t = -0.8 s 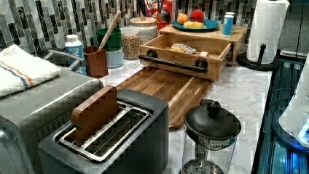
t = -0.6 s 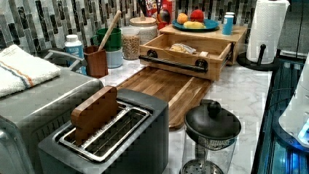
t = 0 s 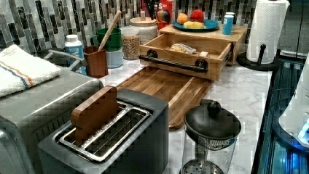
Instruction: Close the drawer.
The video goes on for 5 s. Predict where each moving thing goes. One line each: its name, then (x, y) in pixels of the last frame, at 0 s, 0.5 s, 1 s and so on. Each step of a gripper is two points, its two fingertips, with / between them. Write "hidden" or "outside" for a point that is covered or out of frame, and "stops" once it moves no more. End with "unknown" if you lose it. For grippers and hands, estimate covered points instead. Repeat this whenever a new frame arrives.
wooden drawer with black handle: (186, 54) (186, 54) (186, 54) (186, 54) (186, 54) (186, 54) (186, 54) (188, 53) (190, 51) (195, 48) (202, 44)
black robot gripper: (152, 20)/(155, 18) (152, 28)/(165, 23) (152, 38)/(170, 32) (153, 52)/(165, 46) (150, 69)/(152, 67) (153, 77)/(155, 76) (162, 74)/(164, 73) (169, 70)/(170, 69) (172, 72)/(173, 71) (176, 68)/(178, 67) (187, 57)/(188, 56)

